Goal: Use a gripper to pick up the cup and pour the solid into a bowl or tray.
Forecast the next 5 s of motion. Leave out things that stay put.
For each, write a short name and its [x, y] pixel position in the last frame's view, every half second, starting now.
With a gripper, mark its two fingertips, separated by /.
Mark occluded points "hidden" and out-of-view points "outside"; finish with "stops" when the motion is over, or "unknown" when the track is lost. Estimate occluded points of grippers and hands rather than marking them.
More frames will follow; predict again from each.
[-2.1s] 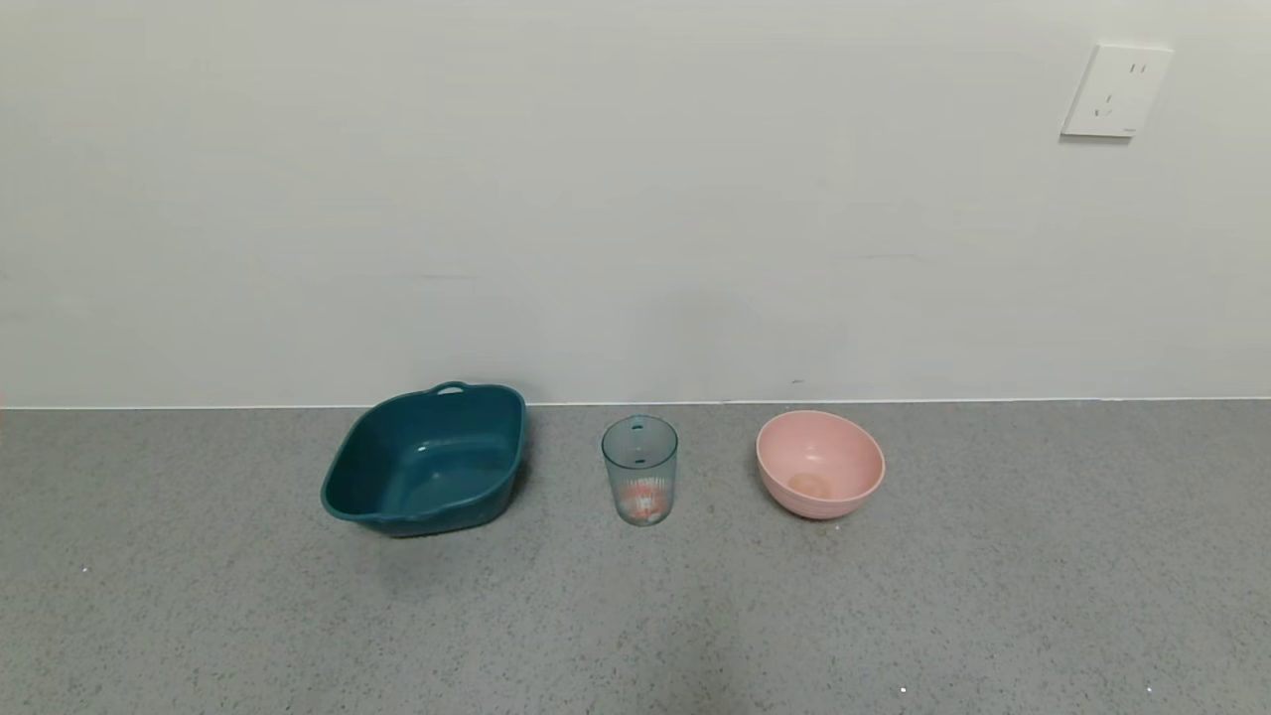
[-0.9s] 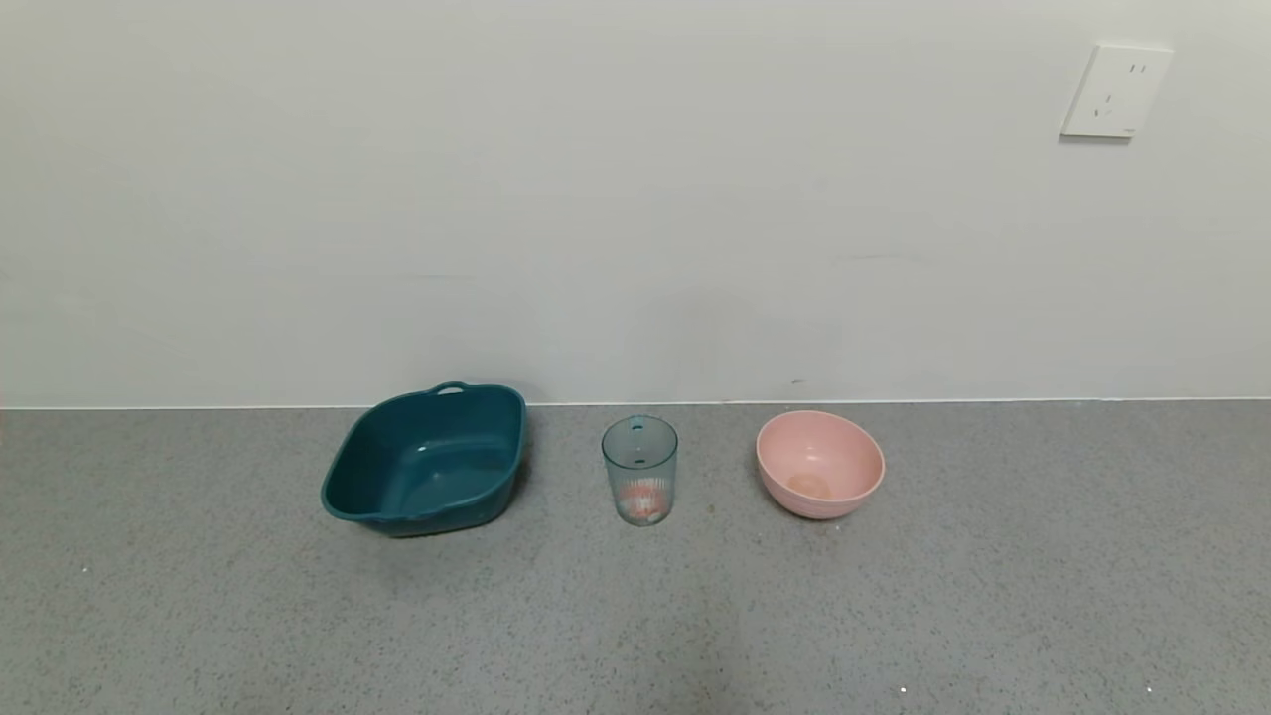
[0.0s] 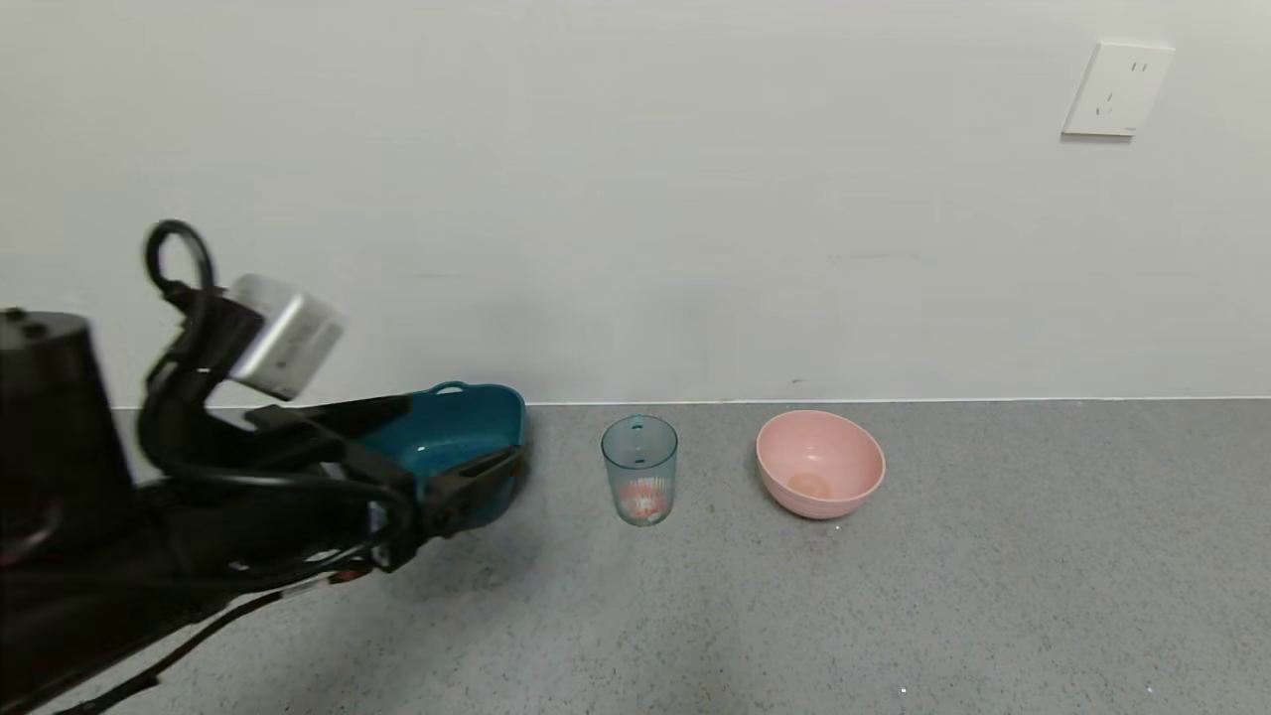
translucent blue cup: [639, 469] [639, 469] [639, 469] [642, 464] [644, 460] [645, 459] [640, 446] [629, 421] [564, 362] [426, 343] [367, 354]
robot's left gripper: [381, 403]/[494, 446] [541, 434]/[631, 473] [589, 477]/[671, 513] [603, 468]/[680, 498] [601, 454]/[673, 479] [610, 455]/[679, 479] [619, 460]/[670, 477] [606, 437]/[659, 456] [535, 368]/[591, 394] [391, 336]/[449, 371] [308, 342]/[360, 391]

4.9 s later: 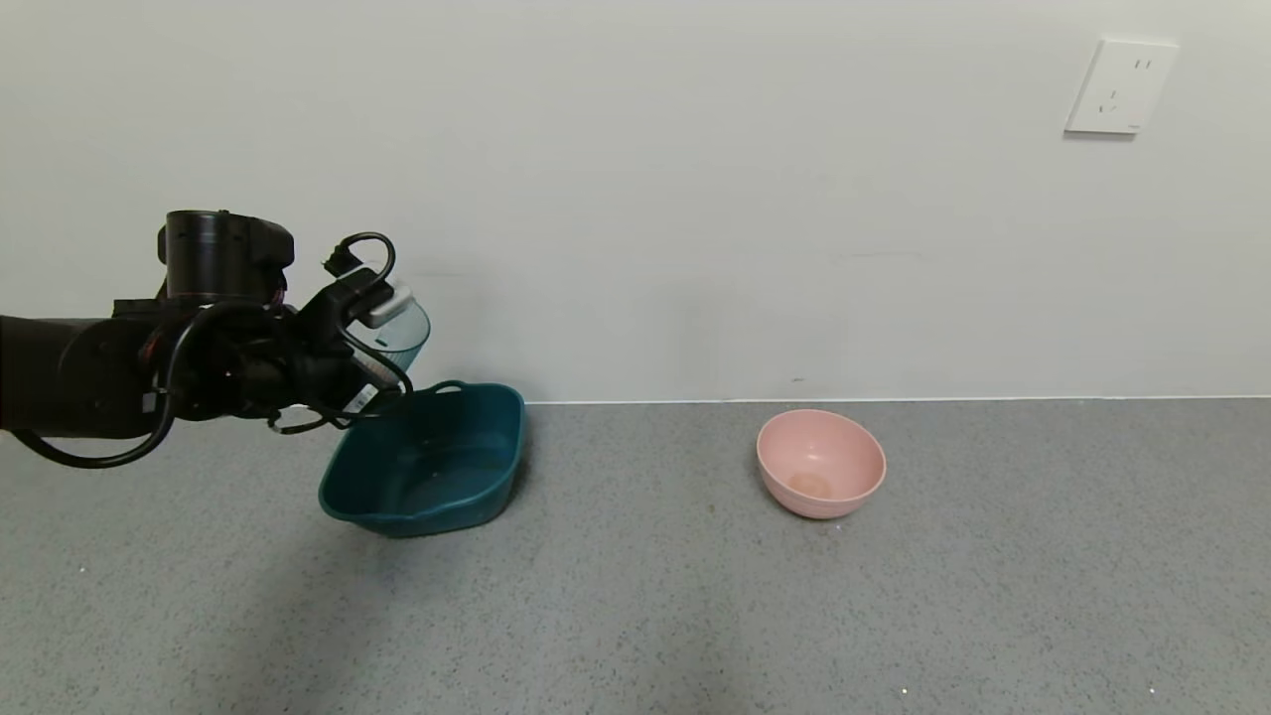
translucent blue cup: [377, 346] [341, 374] [328, 391] [347, 392] [367, 393] [386, 393] [391, 390] [383, 410] [402, 413] [497, 397] [584, 408]
robot's left gripper: [324, 339]/[379, 384] [295, 350]/[325, 412] [295, 355]/[296, 421] [336, 355]/[320, 419] [365, 349]/[338, 410] [382, 353]/[347, 412] [388, 348]/[351, 407] [345, 372]/[342, 438] [351, 395]/[393, 446] [466, 392]/[523, 422] [571, 404]/[628, 429]

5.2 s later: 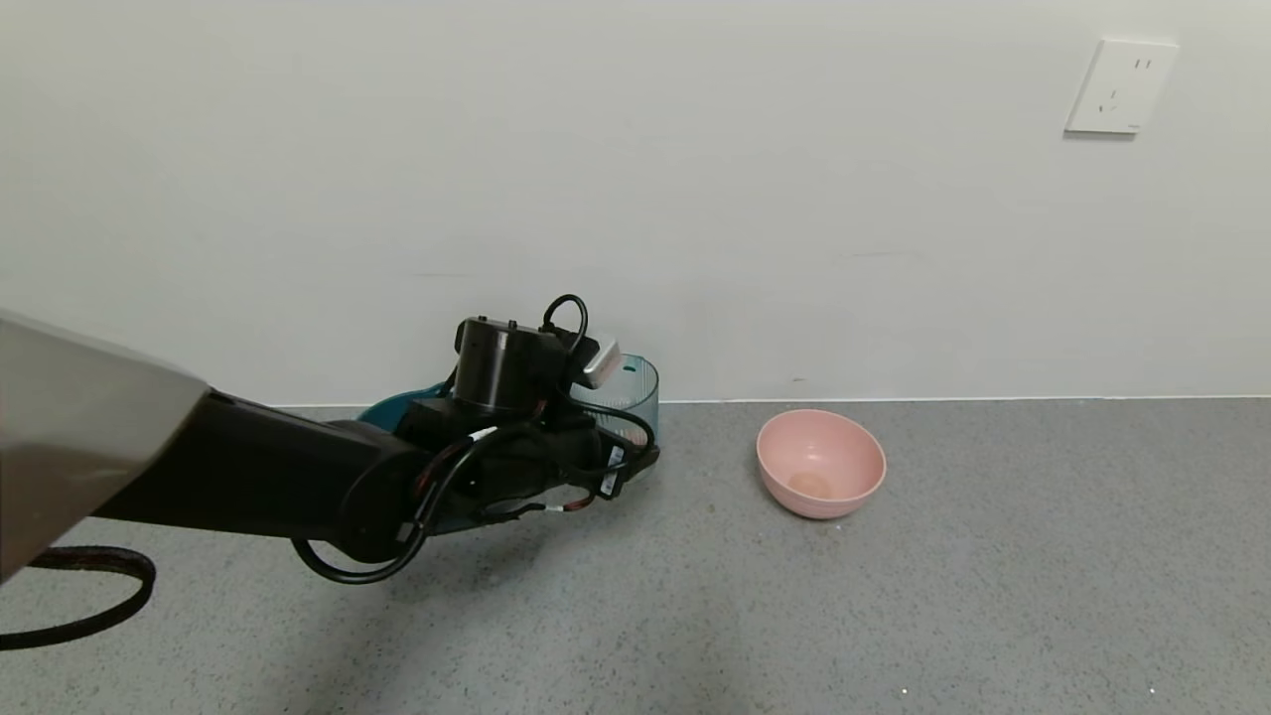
translucent blue cup: [618, 415] [630, 443] [628, 462] [628, 473] [629, 482] stops
robot's left gripper: [590, 421]/[645, 445] [606, 452]/[658, 474] [602, 462]/[653, 485] [602, 472]/[658, 498] [599, 473]/[663, 503] [593, 465]/[662, 496] [558, 441]/[635, 474] [479, 443]/[570, 483] [343, 491]/[456, 540] [128, 575]/[279, 625] outside

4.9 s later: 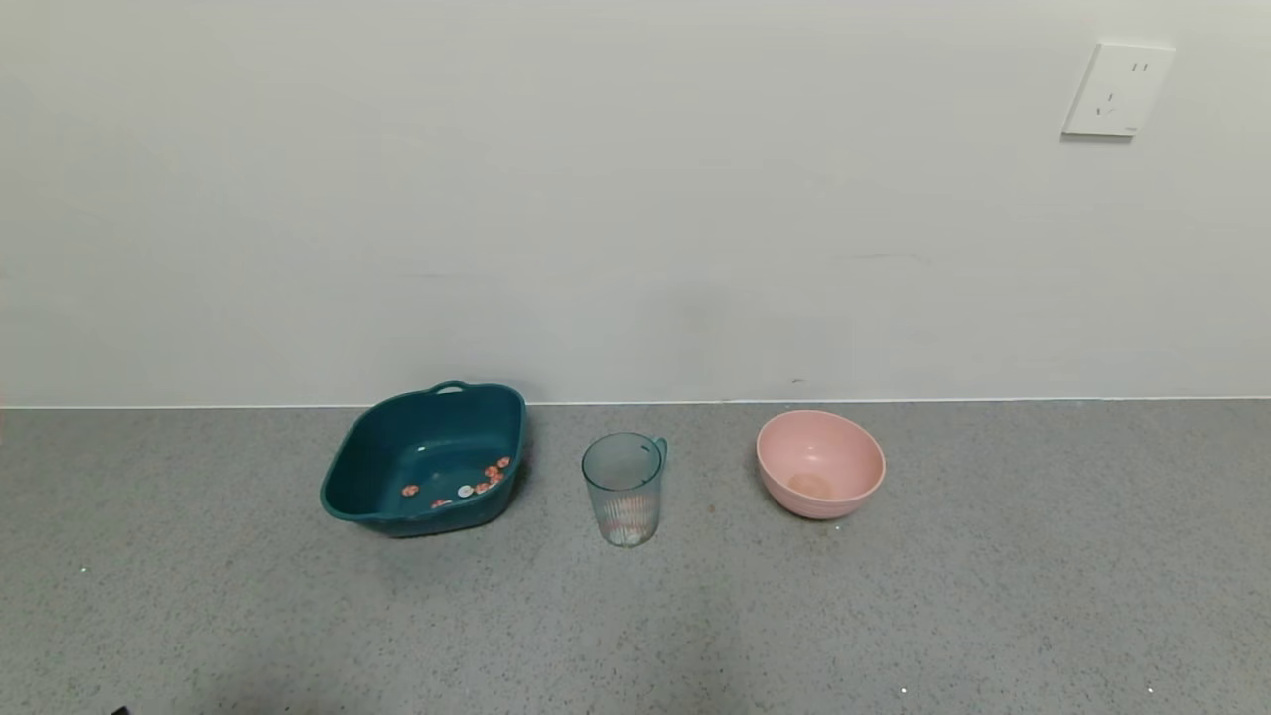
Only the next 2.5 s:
robot's left gripper: outside/[97, 706] outside outside outside outside outside

